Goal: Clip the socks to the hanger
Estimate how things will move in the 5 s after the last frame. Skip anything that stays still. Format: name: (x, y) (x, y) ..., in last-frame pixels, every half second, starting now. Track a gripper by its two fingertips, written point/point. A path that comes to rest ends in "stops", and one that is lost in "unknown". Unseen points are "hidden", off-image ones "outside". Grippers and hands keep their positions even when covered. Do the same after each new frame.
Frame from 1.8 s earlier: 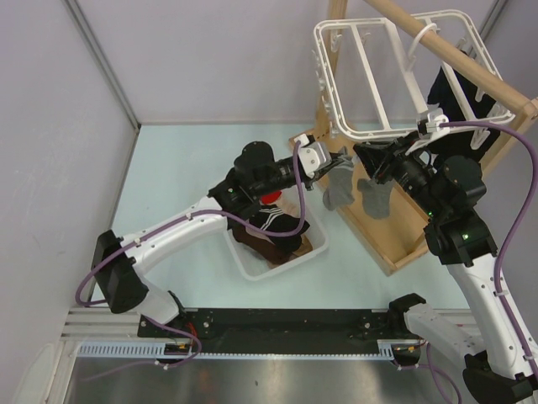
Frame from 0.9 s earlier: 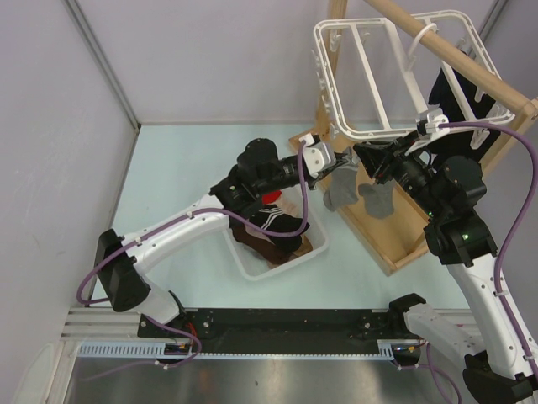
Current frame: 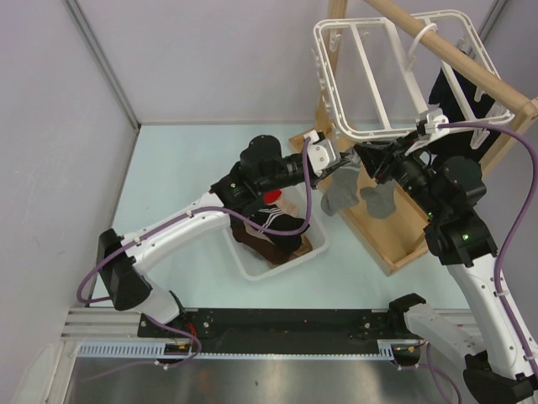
grey sock: (341, 186) (341, 191) (344, 186) (348, 188) (351, 190) (353, 189) (361, 194) (356, 191) (358, 192) stops
robot's left gripper: (351, 158)/(351, 159) (353, 164)/(353, 164) (356, 154)/(357, 155) (358, 158)/(359, 158) (360, 159)/(361, 160) (365, 156)/(365, 157) (357, 145)/(372, 167) (324, 152)/(343, 183) (323, 129)/(344, 157) (338, 123)/(353, 145) (346, 133)/(349, 137)
robot's right gripper: (358, 144)/(362, 142) (360, 146)/(365, 144) (361, 145)/(366, 144) (364, 146)/(369, 144) (366, 145)/(372, 143) (362, 146)/(376, 142) (360, 147)/(385, 141) (365, 146)/(391, 143) (367, 146)/(394, 144) stops

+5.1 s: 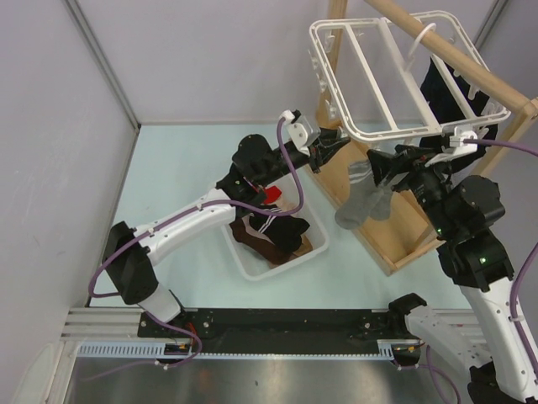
white clip hanger: (407, 77) (407, 76) (407, 77) (416, 81) (417, 82) (424, 79) (428, 77) (427, 77) (425, 77) (433, 77) (436, 76)
grey sock: (359, 194) (366, 196) (367, 198) (377, 199) (374, 195) (377, 197) stops
grey sock: (381, 192) (387, 193) (388, 191) (400, 189) (397, 195) (399, 194) (400, 194) (399, 195) (398, 189) (404, 194) (402, 194)
robot's left gripper: (346, 133)/(349, 137) (354, 143)/(356, 147) (359, 144)/(362, 148) (363, 148)/(365, 153) (370, 145)/(373, 149) (371, 152)/(374, 156) (369, 153)/(371, 157) (369, 155)/(371, 159) (368, 156)/(371, 160) (368, 156)/(371, 160) (363, 157)/(371, 168)
robot's right gripper: (371, 150)/(397, 145) (361, 158)/(382, 147) (353, 151)/(371, 145) (357, 145)/(374, 141) (357, 142)/(373, 139) (360, 143)/(376, 142) (360, 144)/(374, 144) (361, 145)/(373, 144) (361, 147)/(374, 147) (361, 146)/(369, 145) (361, 146)/(366, 145)

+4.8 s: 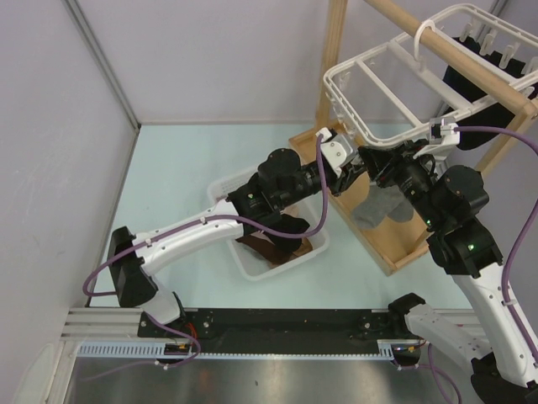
white clip hanger: (437, 77) (435, 76) (432, 75) (432, 73) (431, 72) (431, 72) (431, 72) (429, 72) stops
black sock with white stripes: (282, 222) (282, 222) (282, 222) (282, 222) (282, 222) (282, 222) (276, 211) (272, 206) (268, 207) stops
black sock with white stripes: (277, 232) (277, 232) (277, 232) (277, 232) (277, 232) (277, 232) (272, 223) (267, 217) stops
robot's left gripper: (364, 156)/(371, 166) (362, 158)/(370, 170) (305, 182)/(326, 206) (248, 201)/(273, 203) (259, 203)/(272, 204) (264, 210)/(271, 211) (265, 193)/(266, 193) (269, 184)/(269, 185) (269, 193)/(277, 197) (267, 195)/(275, 197) (268, 204)/(268, 204)

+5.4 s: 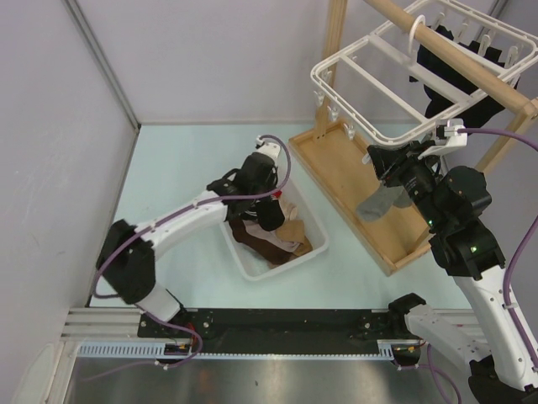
white clip hanger: (425, 72) (424, 72) (422, 73) (422, 73) (424, 74) (424, 74) (386, 66) (390, 71) (393, 72) (398, 72) (399, 72)
grey sock: (380, 196) (382, 198) (380, 196) (379, 199) (377, 195) (378, 198) (365, 194) (364, 193) (367, 195) (387, 195) (394, 199)
grey sock: (406, 187) (407, 188) (405, 187) (404, 189) (401, 187) (403, 189) (378, 179) (375, 177) (379, 176) (401, 181) (403, 183)
black sock with white stripes: (266, 205) (279, 187) (318, 180) (340, 173) (343, 171) (343, 168) (353, 164) (345, 162) (343, 162) (356, 168) (358, 169)
robot's left gripper: (266, 186)/(266, 186) (285, 169)/(285, 169) (331, 164)/(331, 164) (349, 155)/(349, 155) (353, 152)/(353, 152) (356, 148)/(356, 148) (349, 144)/(362, 165) (330, 138)/(350, 165) (330, 131)/(352, 153) (329, 119)/(353, 143) (315, 122)/(340, 147)
robot's right gripper: (371, 146)/(377, 145) (371, 145)/(376, 145) (368, 144)/(373, 143) (364, 144)/(369, 143) (362, 144)/(367, 142) (360, 144)/(367, 142) (361, 147)/(381, 144) (369, 146)/(390, 146) (374, 148)/(396, 147) stops

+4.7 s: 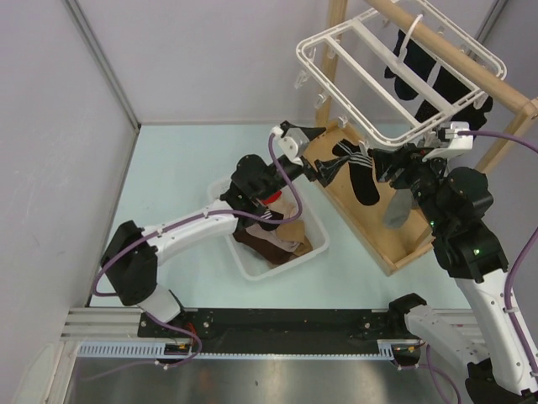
grey sock: (400, 199) (390, 198) (385, 197) (384, 195) (378, 199) (378, 196) (377, 199) (388, 196) (388, 192) (386, 191) (377, 197)
grey sock: (410, 185) (400, 182) (401, 184) (394, 181) (395, 186) (397, 185) (397, 187) (405, 184) (405, 182) (403, 182) (395, 185)
robot's left gripper: (326, 129)/(348, 154) (318, 114)/(343, 138) (334, 109)/(355, 129) (346, 112)/(350, 117) (344, 120)/(348, 124) (347, 125)/(350, 128) (349, 127)/(352, 130) (347, 124)/(355, 133) (350, 128)/(358, 137) (354, 130)/(357, 133) (351, 131)/(354, 134)
robot's right gripper: (376, 149)/(398, 149) (377, 149)/(400, 149) (378, 149)/(401, 149) (379, 149)/(401, 150) (378, 152)/(400, 151) (361, 156)/(378, 147) (346, 150)/(360, 144) (351, 142)/(367, 139) (354, 142)/(369, 138) (354, 142)/(370, 138) (347, 145)/(362, 140)

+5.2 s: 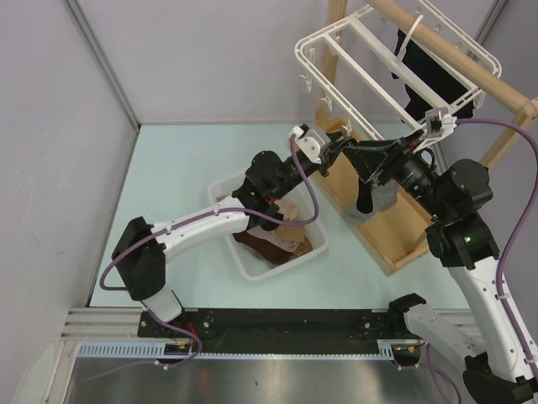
grey sock: (369, 199) (395, 196) (387, 203) (401, 195) (395, 200) stops
grey sock: (388, 187) (408, 183) (406, 185) hidden hidden hidden hidden hidden hidden hidden hidden
black sock with white stripes: (364, 177) (373, 175) (375, 179) (386, 180) (383, 178) (386, 180) (385, 178) (383, 178) (385, 179) (388, 179) (391, 179)
robot's left gripper: (348, 134)/(350, 136) (348, 145)/(350, 148) (353, 147)/(355, 150) (358, 149)/(360, 152) (358, 148)/(360, 151) (356, 145)/(363, 156) (354, 143)/(366, 160) (354, 137)/(364, 148) (359, 142)/(360, 143) (359, 142)/(361, 144) (362, 144)/(363, 146)
robot's right gripper: (346, 146)/(360, 141) (354, 141)/(370, 139) (356, 139)/(371, 141) (356, 134)/(370, 139) (361, 134)/(368, 137) (366, 135)/(366, 135) (365, 134)/(365, 134) (364, 135)/(364, 135) (361, 135)/(366, 136) (365, 139)/(379, 143) (359, 134)/(374, 139)

